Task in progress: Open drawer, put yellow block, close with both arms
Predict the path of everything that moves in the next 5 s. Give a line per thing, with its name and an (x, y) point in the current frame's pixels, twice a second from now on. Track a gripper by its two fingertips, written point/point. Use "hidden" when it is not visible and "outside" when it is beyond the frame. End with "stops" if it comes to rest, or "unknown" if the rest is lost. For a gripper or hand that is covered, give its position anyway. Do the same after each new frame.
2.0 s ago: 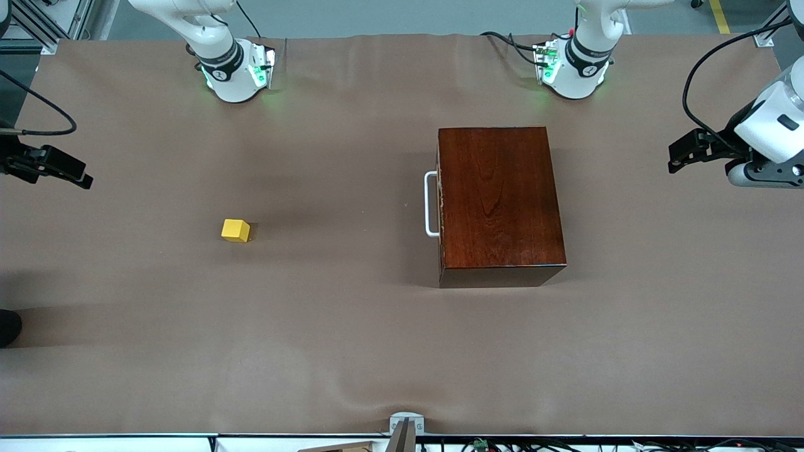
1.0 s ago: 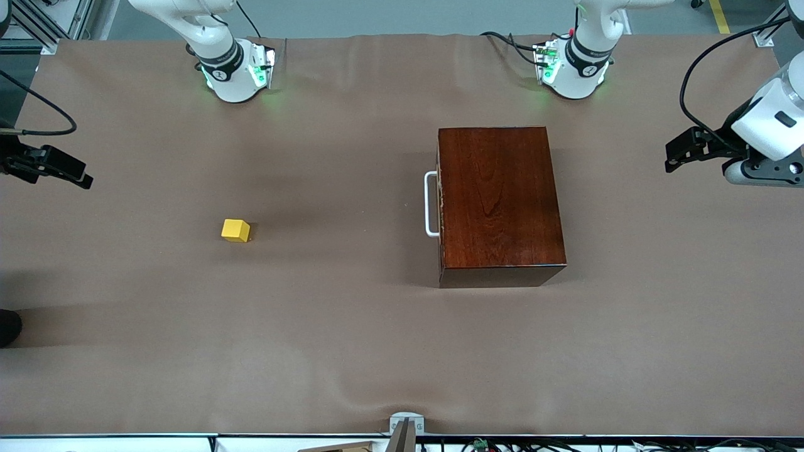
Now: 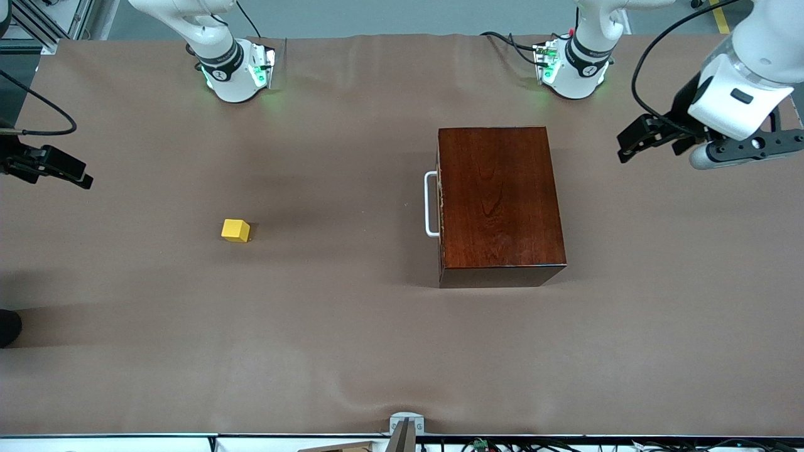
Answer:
robot's left gripper: (622, 159)/(672, 152) (568, 157)/(615, 143) (493, 150)/(535, 133) (438, 158)/(480, 143) (381, 198)/(423, 186) (368, 200)/(408, 193) (376, 200)/(414, 195) (386, 199)/(422, 193) (395, 202)/(430, 195) stops

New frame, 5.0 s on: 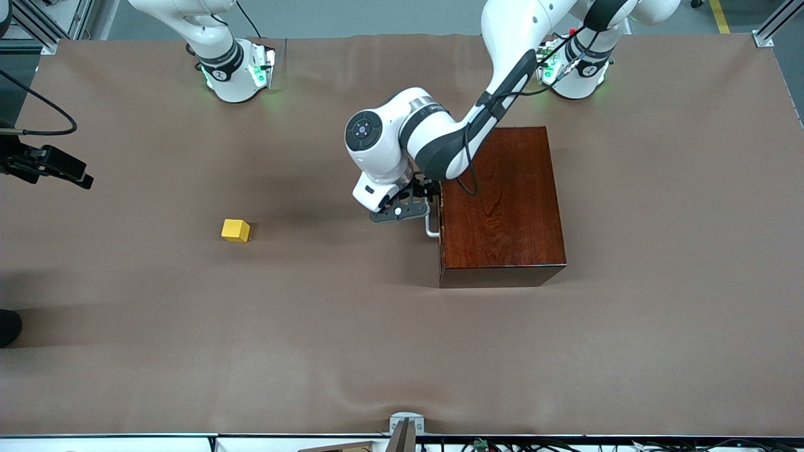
wooden drawer with white handle: (485, 206) (485, 206) (477, 206) (470, 206) (462, 206) (461, 206) (460, 206) (450, 206) (437, 206) (429, 206) (423, 206)
robot's left gripper: (395, 205)/(429, 199) (395, 209)/(428, 203) (387, 207)/(421, 201) (378, 209)/(412, 203) (370, 212)/(404, 207) (369, 213)/(403, 208) (368, 216)/(403, 212) (351, 212)/(386, 211) (343, 212)/(378, 211) (337, 211)/(372, 211) (331, 209)/(367, 209)

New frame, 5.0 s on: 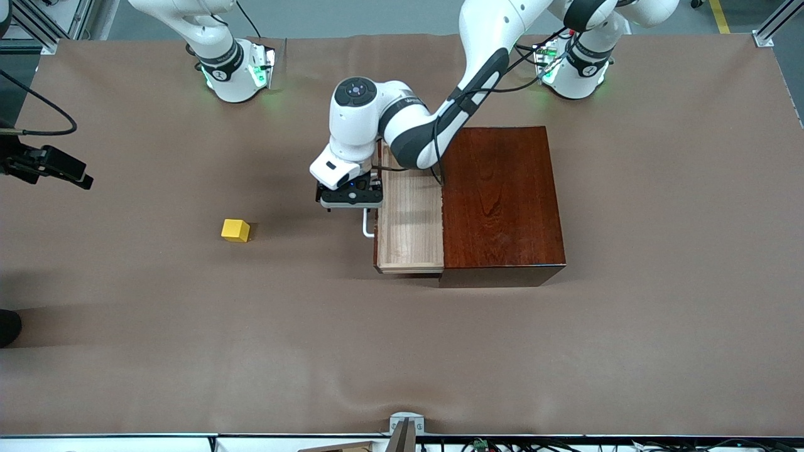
yellow block: (235, 230) (235, 230) (235, 230) (235, 230) (235, 230) (235, 230) (235, 230) (235, 230) (234, 230) (226, 230) (181, 201)
robot's left gripper: (329, 209)/(365, 209) (324, 201)/(362, 201) (373, 226)/(415, 217) (456, 250)/(497, 236) (558, 258)/(600, 242) (615, 242)/(658, 231) (618, 209)/(666, 205) (645, 190)/(697, 190) (661, 175)/(715, 177) (663, 166)/(715, 169) (659, 168)/(711, 171)
robot's right gripper: (39, 179)/(88, 184) (39, 179)/(88, 184) (39, 179)/(89, 184) (86, 174)/(135, 174) (124, 188)/(168, 187) (175, 207)/(211, 207) (201, 224)/(234, 224) (215, 226)/(246, 227) (224, 230)/(246, 231) (216, 229)/(235, 230) (162, 199)/(186, 200)

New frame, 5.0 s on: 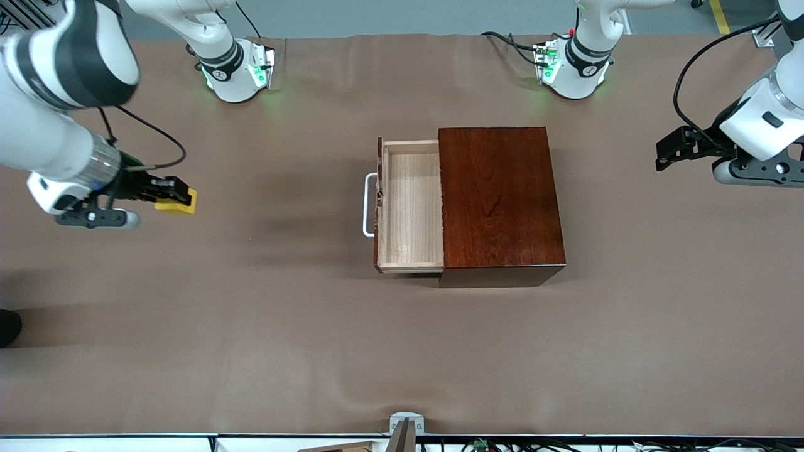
yellow block: (177, 201) (235, 200) (327, 212) (404, 224) (406, 234) stops
robot's left gripper: (659, 167)/(711, 170) (651, 175)/(702, 179) (649, 175)/(700, 180) (649, 176)/(700, 180) (648, 177)/(698, 179) (628, 177)/(678, 174) (583, 176)/(626, 160) (505, 174)/(542, 151) (439, 182)/(471, 155) (376, 185)/(397, 153) (365, 189)/(372, 155)
robot's right gripper: (165, 200)/(188, 201) (224, 196)/(248, 200) (351, 202)/(375, 207) (394, 223)/(417, 227) (395, 237)/(417, 240) (393, 238)/(421, 242) (387, 218)/(425, 224) (299, 198)/(342, 207) (122, 210)/(167, 212) (48, 189)/(97, 193) (31, 175)/(83, 179)

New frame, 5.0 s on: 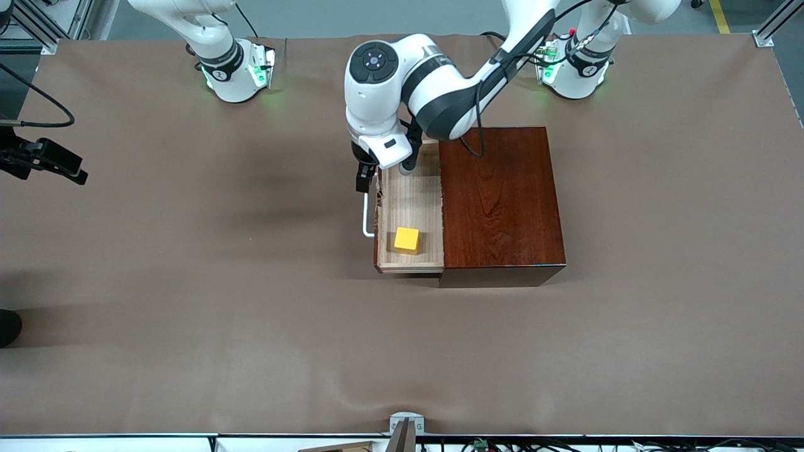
wooden drawer with white handle: (422, 206) (422, 206) (422, 206) (425, 206) (438, 207) (462, 206) (481, 206) stops
robot's left gripper: (365, 188)/(372, 154) (366, 203)/(367, 171) (367, 209)/(368, 177) (369, 209)/(372, 177) (384, 213)/(384, 180) (407, 216)/(406, 182) (433, 228)/(430, 194) (435, 229)/(431, 193) (452, 217)/(444, 179) (499, 232)/(492, 191) (596, 264)/(595, 218)

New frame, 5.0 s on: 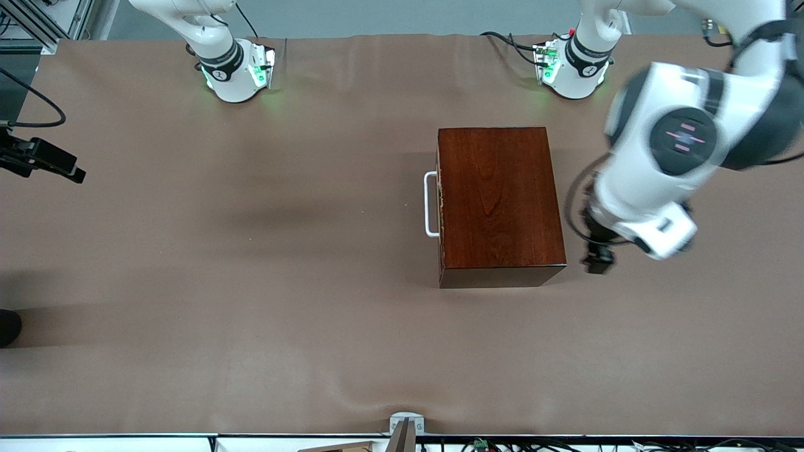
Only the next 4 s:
robot's left gripper: (589, 262)/(587, 217) (677, 268)/(683, 223) (671, 232)/(693, 195) (660, 212)/(692, 183) (647, 191)/(691, 179) (660, 170)/(710, 169) (670, 161)/(724, 164) (675, 156)/(729, 159) (673, 152)/(727, 155)

